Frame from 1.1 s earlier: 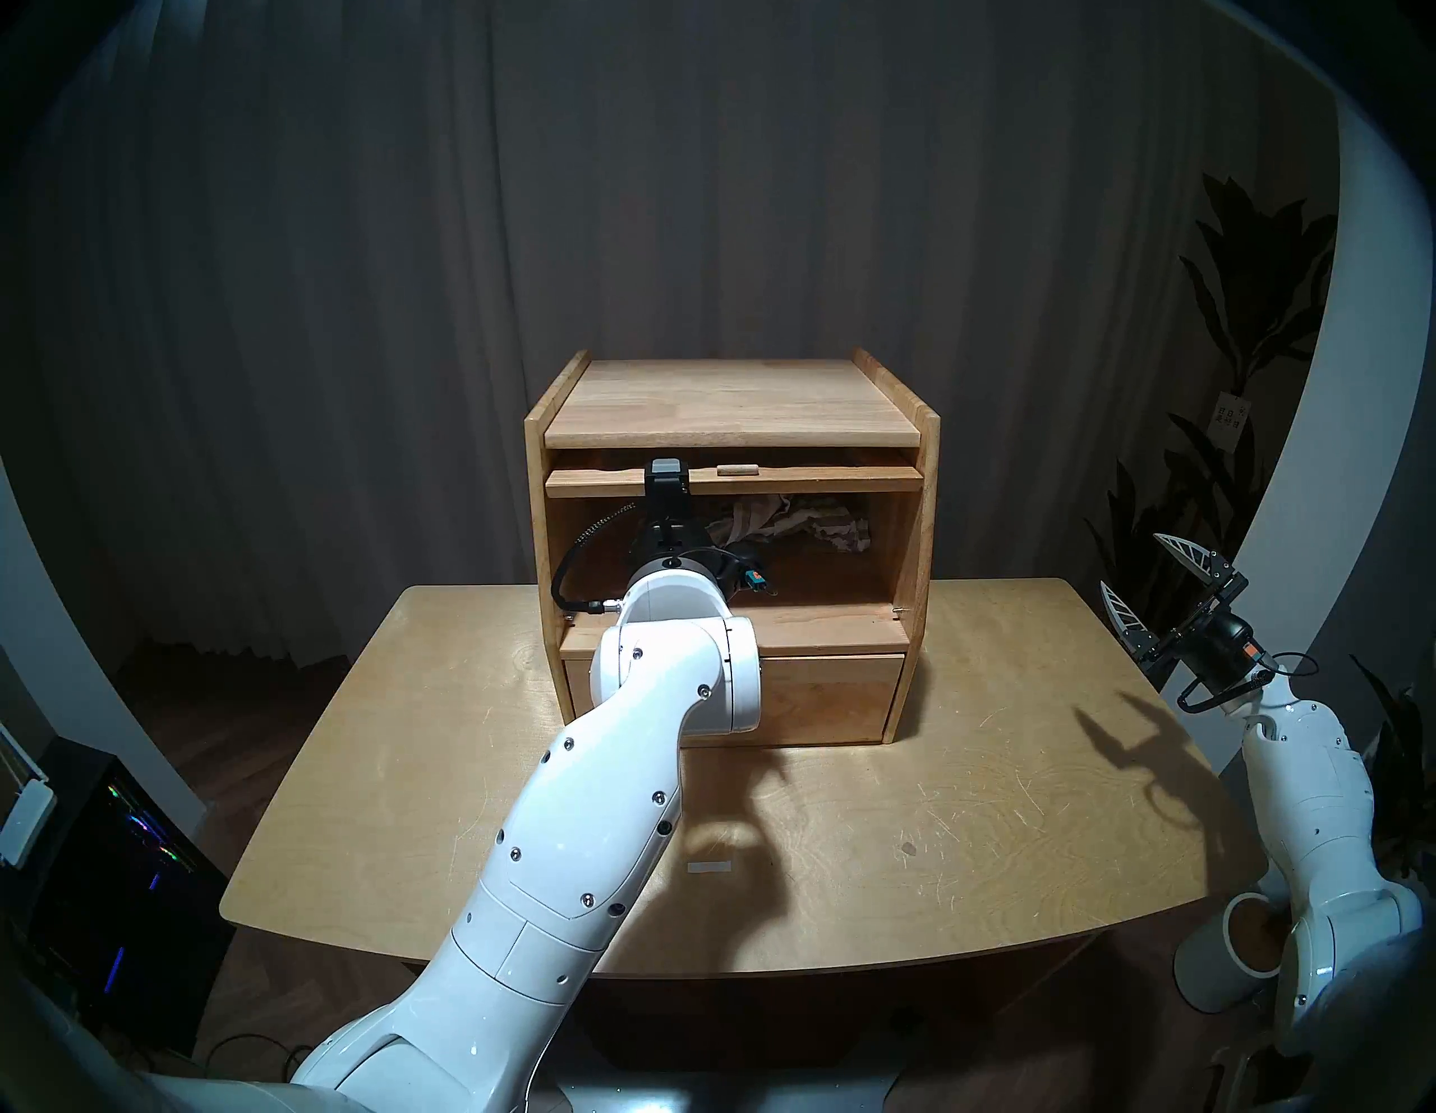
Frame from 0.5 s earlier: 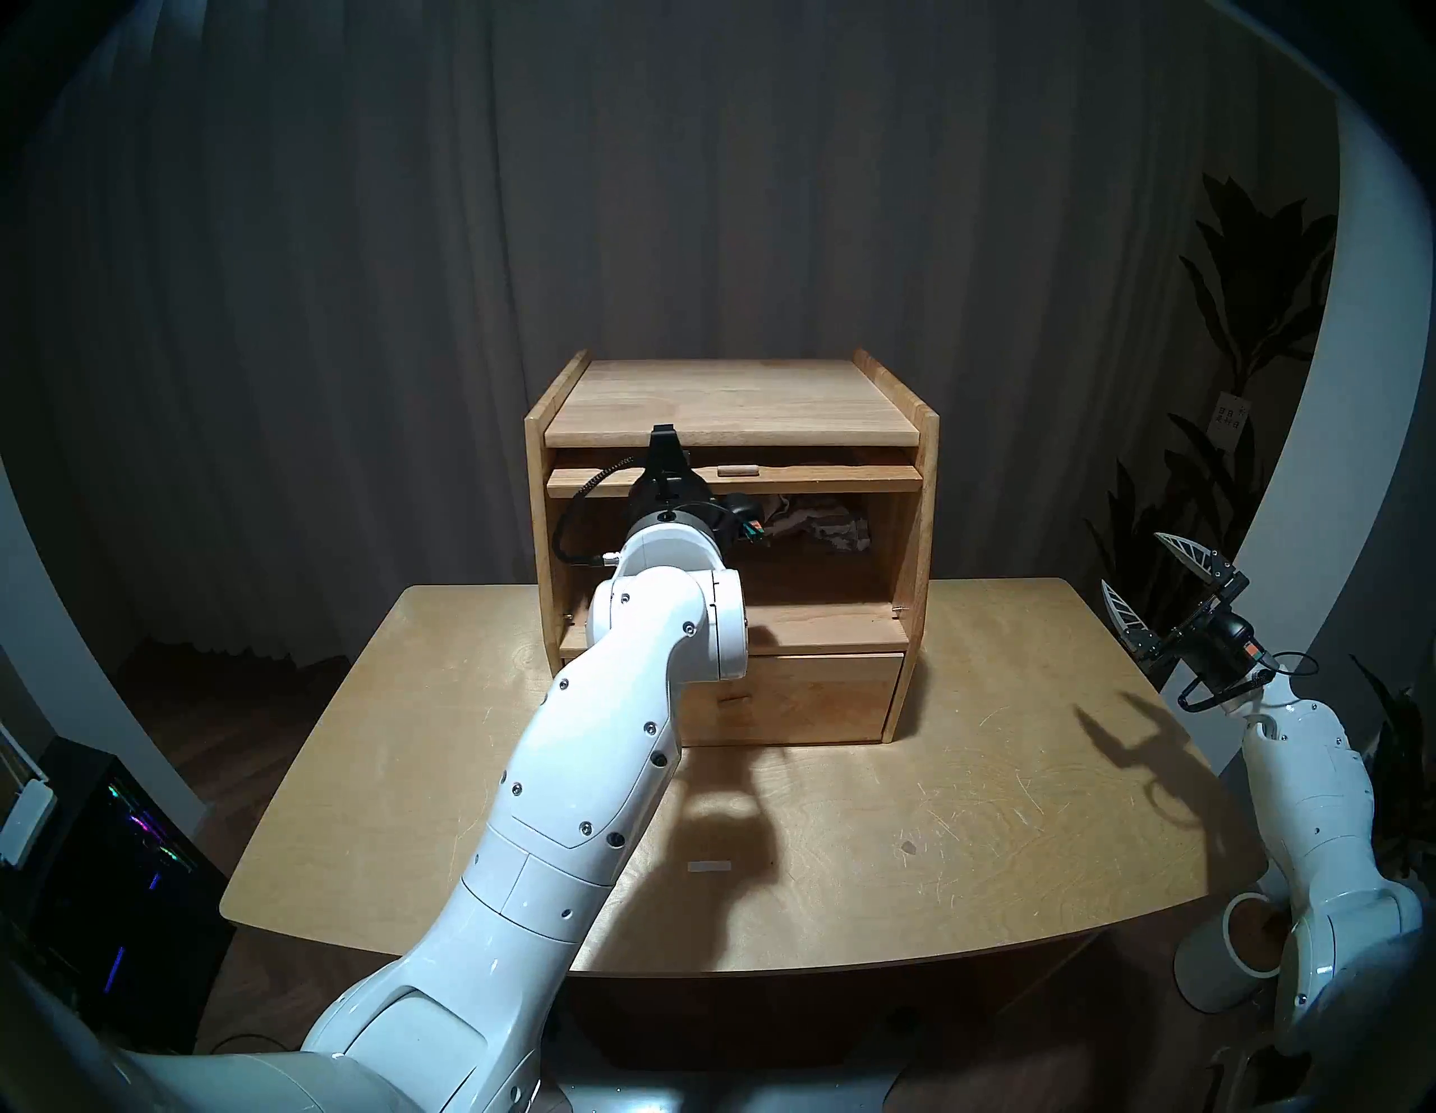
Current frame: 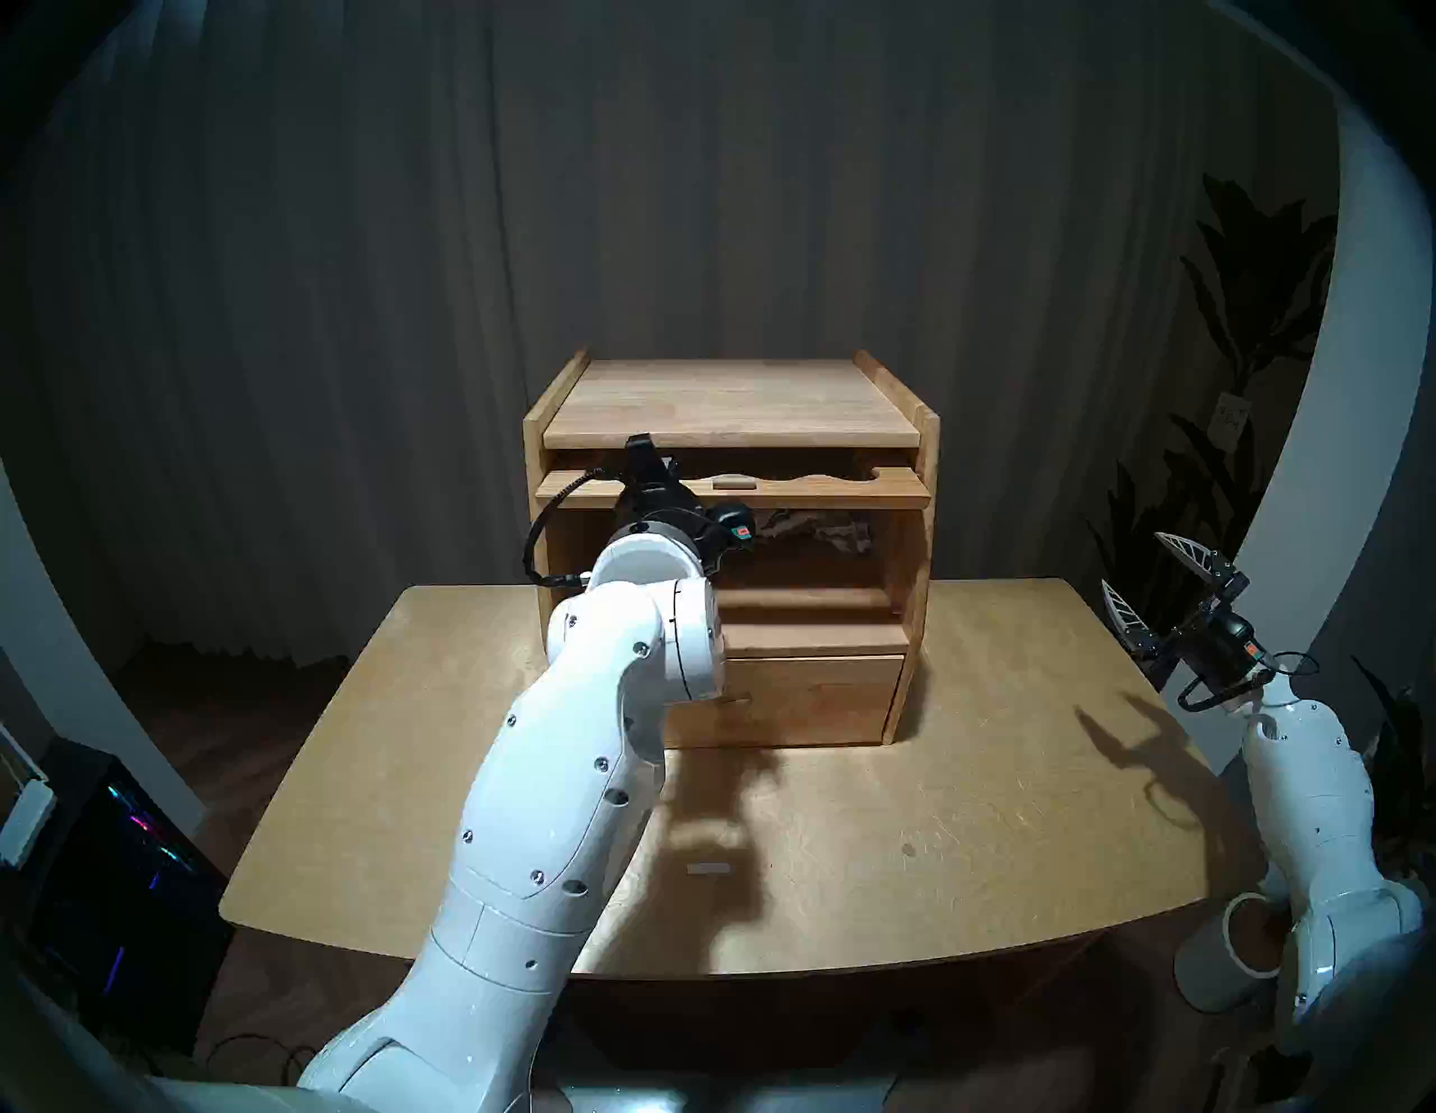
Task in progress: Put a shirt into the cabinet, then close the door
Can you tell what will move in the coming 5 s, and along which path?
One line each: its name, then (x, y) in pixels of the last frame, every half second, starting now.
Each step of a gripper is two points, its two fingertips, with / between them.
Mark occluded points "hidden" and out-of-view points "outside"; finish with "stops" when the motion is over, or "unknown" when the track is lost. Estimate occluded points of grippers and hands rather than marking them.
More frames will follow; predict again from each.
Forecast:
wooden cabinet door with wavy glass window: (731, 473) (734, 489) (734, 498) (738, 494) (737, 507) (732, 529) (734, 545) stops
robot's left gripper: (664, 460)/(668, 477) (652, 494)/(659, 512) (625, 525)/(629, 534) (635, 514)/(637, 518) (638, 543)/(639, 545) (590, 570)/(591, 571) (619, 638)/(620, 640) (564, 600)/(620, 665) (461, 557)/(536, 613) (368, 527)/(453, 572) (339, 550)/(420, 584)

